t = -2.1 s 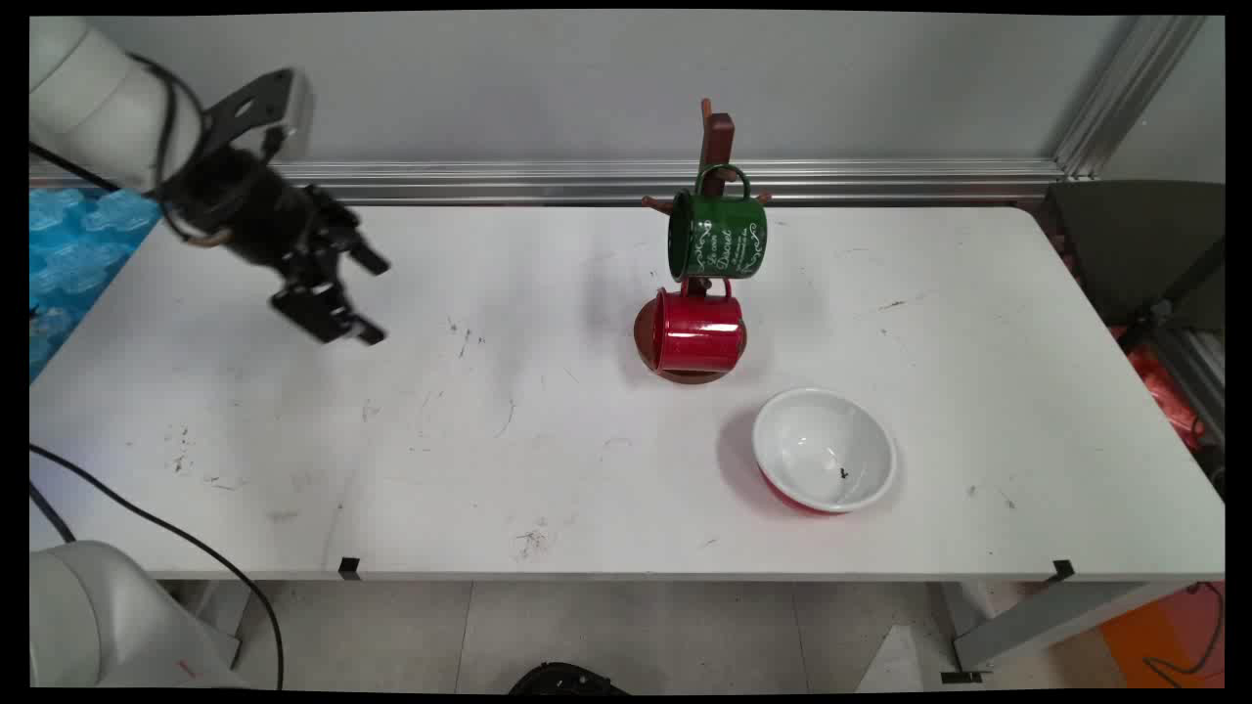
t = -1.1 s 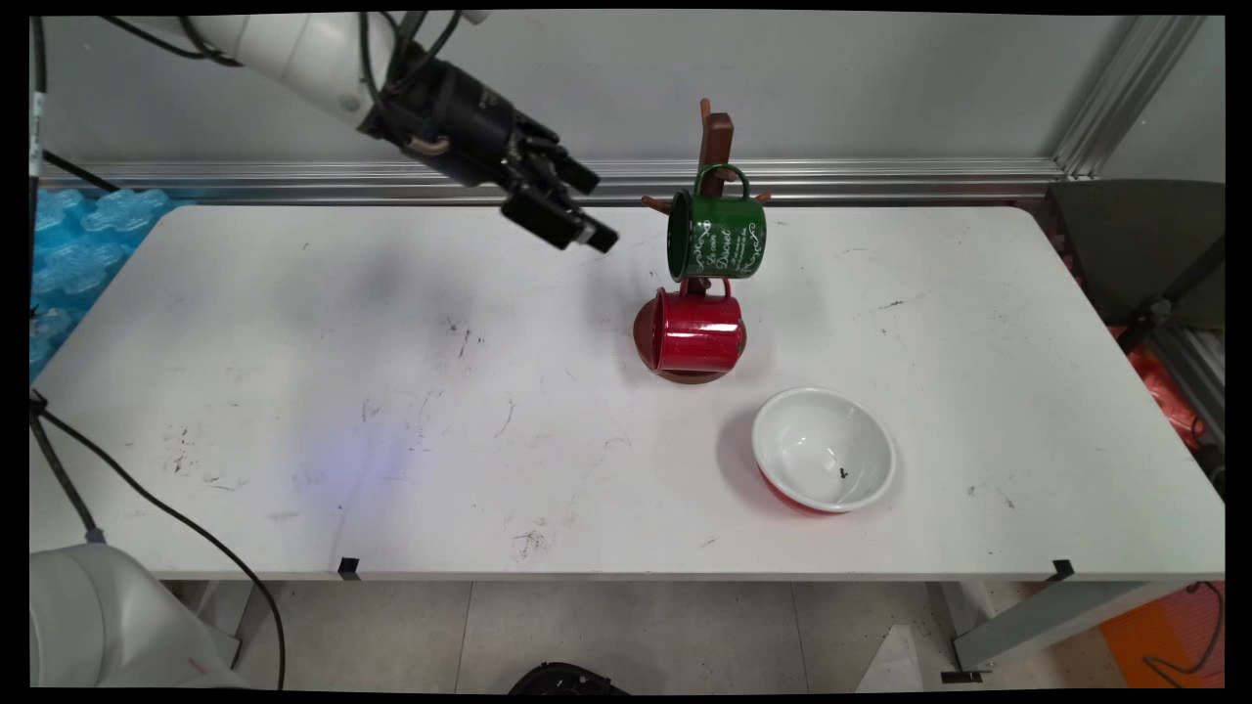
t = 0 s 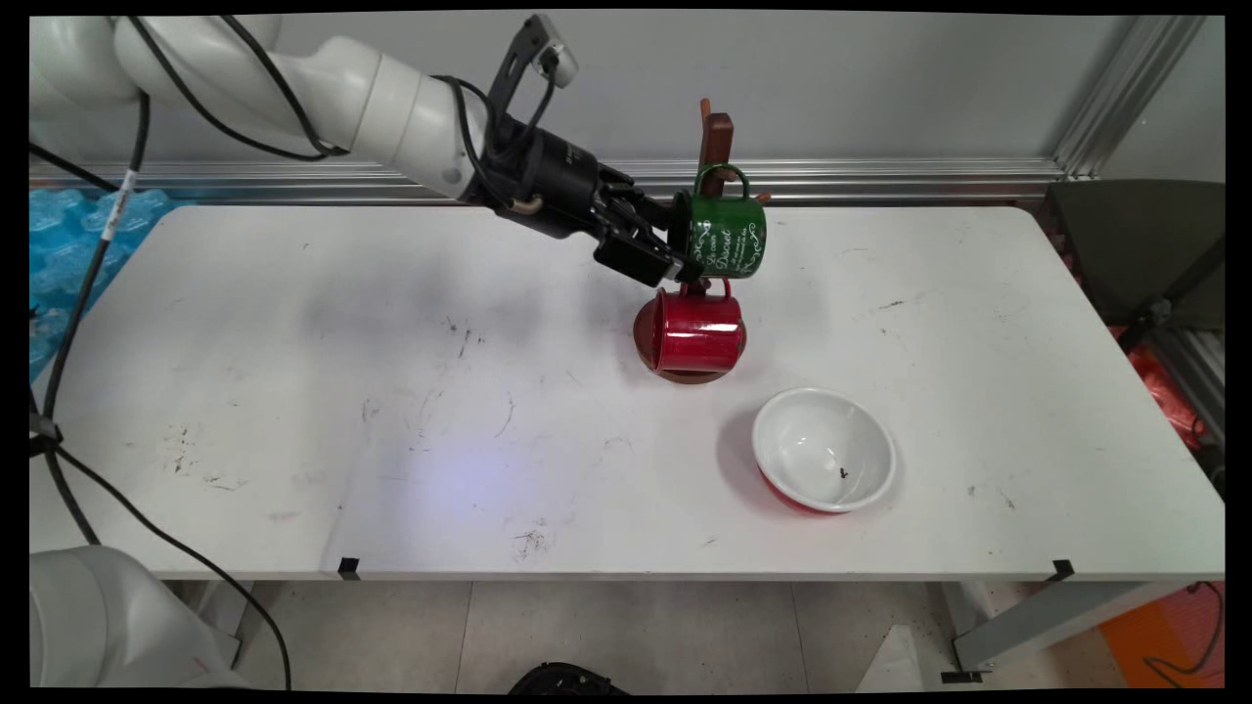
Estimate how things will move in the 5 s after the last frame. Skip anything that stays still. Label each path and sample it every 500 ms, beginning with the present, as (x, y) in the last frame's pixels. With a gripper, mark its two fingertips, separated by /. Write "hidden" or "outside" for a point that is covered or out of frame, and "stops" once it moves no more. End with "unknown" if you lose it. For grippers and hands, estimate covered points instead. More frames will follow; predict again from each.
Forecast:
robot gripper: (698, 274)/(677, 221) (712, 281)/(692, 227) (722, 281)/(703, 230) (729, 281)/(710, 233) (735, 272)/(714, 228) (735, 269)/(715, 226) (735, 274)/(715, 229) (732, 270)/(712, 227) (729, 259)/(712, 226) (727, 250)/(718, 237) (728, 252)/(722, 242)

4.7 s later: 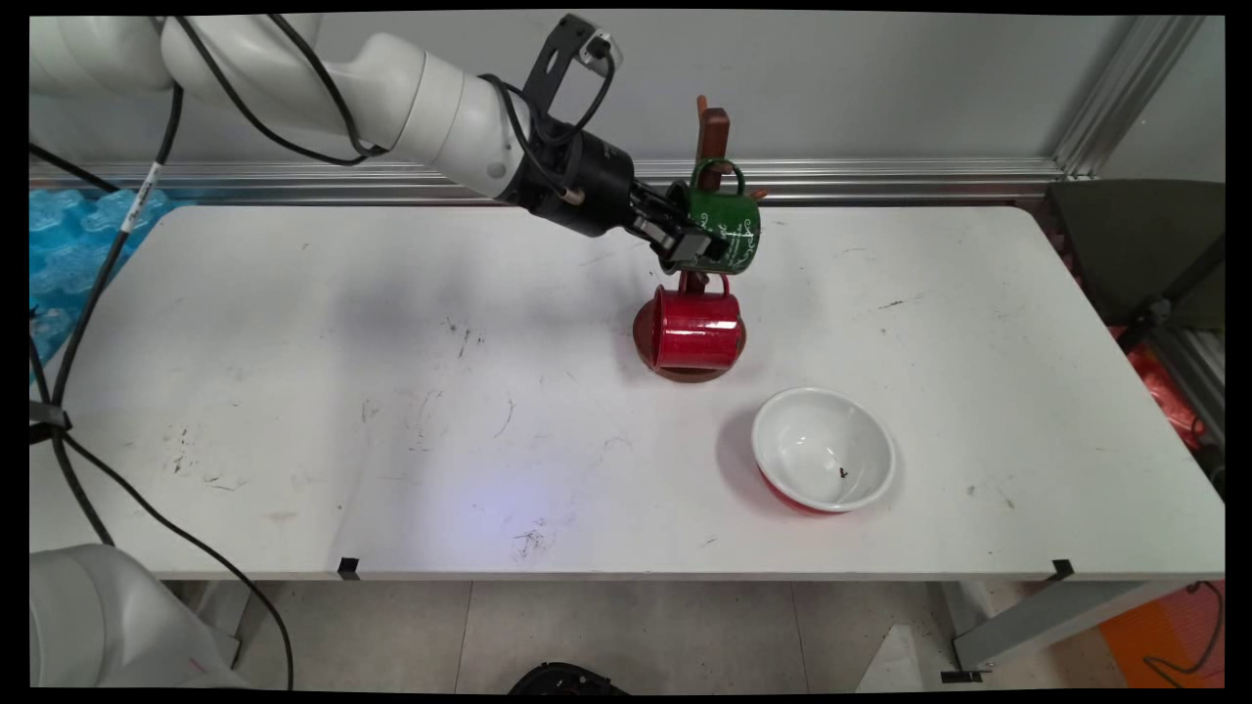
green mug: (714, 225) (718, 230) (726, 235) (714, 249) (665, 265) (584, 273) (533, 271) (498, 267) (482, 267) (474, 267) (468, 271)
robot gripper: (726, 250)/(720, 241) (729, 254)/(724, 244) (736, 260)/(730, 251) (720, 277)/(715, 266) (660, 299)/(659, 286) (572, 306)/(575, 293) (516, 302)/(521, 289) (478, 294)/(484, 282) (460, 291)/(467, 280) (453, 291)/(460, 281) (447, 294)/(455, 284)

